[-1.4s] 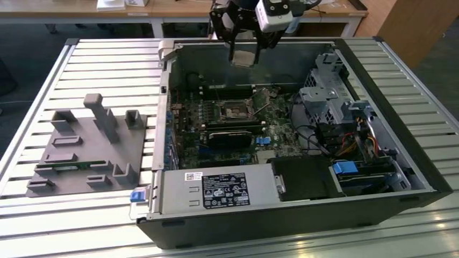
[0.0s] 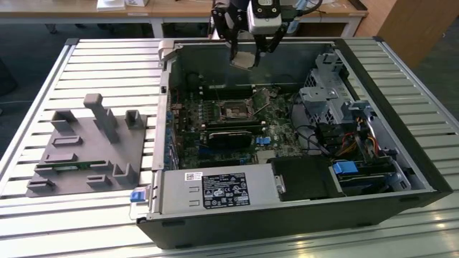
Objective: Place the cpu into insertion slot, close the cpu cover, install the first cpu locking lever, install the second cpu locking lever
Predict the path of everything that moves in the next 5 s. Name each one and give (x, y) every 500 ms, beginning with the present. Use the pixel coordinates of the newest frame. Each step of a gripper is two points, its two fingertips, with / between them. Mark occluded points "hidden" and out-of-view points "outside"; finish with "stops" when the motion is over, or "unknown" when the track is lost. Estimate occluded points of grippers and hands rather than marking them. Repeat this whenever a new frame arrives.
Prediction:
silver square CPU: (244, 60) (244, 61) (244, 62) (244, 63) (244, 63) (244, 64) (244, 65) (244, 66) stops
gripper: (255, 63)/(236, 57) (256, 65)/(236, 57) (256, 66)/(237, 58) (256, 67)/(238, 58) (256, 68)/(239, 59) (255, 69)/(239, 59) (255, 70)/(240, 60) (255, 71)/(240, 61) (255, 73)/(240, 62) stops

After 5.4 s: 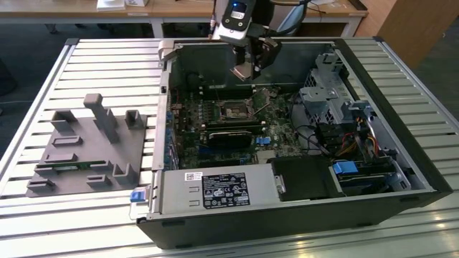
silver square CPU: (244, 70) (244, 72) (244, 73) (244, 75) (243, 77) (243, 79) (243, 81) (243, 83) (243, 85) stops
gripper: (254, 77)/(241, 65) (254, 78)/(241, 66) (253, 79)/(242, 67) (253, 81)/(243, 68) (252, 83)/(244, 71) (251, 86)/(244, 73) (250, 89)/(245, 76) (249, 92)/(245, 79) (248, 95)/(245, 81) stops

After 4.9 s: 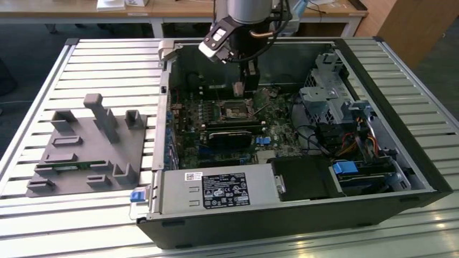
silver square CPU: (242, 88) (242, 90) (242, 91) (242, 92) (242, 93) (242, 94) (242, 95) (242, 97) (242, 98) (242, 100) (241, 102)
gripper: (247, 97)/(245, 84) (247, 98)/(245, 85) (247, 99)/(245, 86) (247, 100)/(245, 87) (247, 101)/(244, 88) (247, 102)/(244, 89) (246, 103)/(244, 90) (246, 104)/(244, 91) (246, 106)/(244, 93) (246, 108)/(243, 96) (245, 110)/(242, 97)

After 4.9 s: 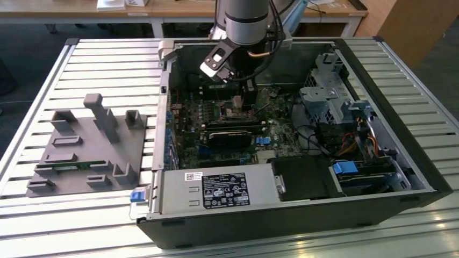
silver square CPU: (241, 102) (240, 103) (238, 104) (237, 105) (236, 106) stops
gripper: (245, 110)/(242, 97) (243, 111)/(240, 98) (241, 111)/(239, 98) (240, 112)/(238, 100) (240, 114)/(237, 102) stops

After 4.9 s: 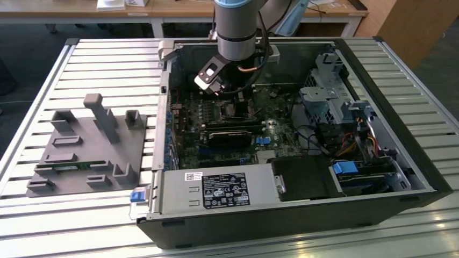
gripper: (238, 117)/(236, 105) (238, 117)/(236, 105) (238, 118)/(235, 104) (238, 118)/(236, 104) (239, 118)/(236, 104) (239, 117)/(236, 103) (239, 115)/(236, 101) (238, 112)/(237, 105) (238, 110)/(237, 107) stops

